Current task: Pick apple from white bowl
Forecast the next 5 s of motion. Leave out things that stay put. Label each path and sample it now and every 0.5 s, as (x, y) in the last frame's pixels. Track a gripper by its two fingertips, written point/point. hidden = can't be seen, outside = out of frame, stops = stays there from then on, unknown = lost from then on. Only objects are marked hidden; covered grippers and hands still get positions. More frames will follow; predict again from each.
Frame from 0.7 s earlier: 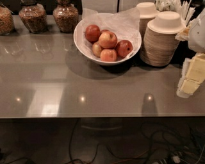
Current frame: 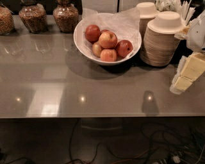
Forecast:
robot gripper with yellow fingers: (175, 92)/(176, 36) (162, 80)/(171, 32) (148, 69)/(166, 28) (140, 61)/(163, 26) (136, 59)/(161, 23) (116, 50)/(144, 17) (106, 47)/(134, 16) (101, 45)/(126, 18) (95, 44)/(119, 19) (96, 47)/(119, 23) (97, 49)/(118, 26)

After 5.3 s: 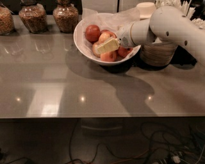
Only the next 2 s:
red-yellow apple: (108, 40) (108, 40) (109, 40) (112, 37) (115, 31)
robot gripper with yellow fingers: (97, 51)/(118, 28) (99, 47)/(113, 33) (101, 46)/(112, 34) (104, 43)/(116, 30) (107, 37)/(119, 23)

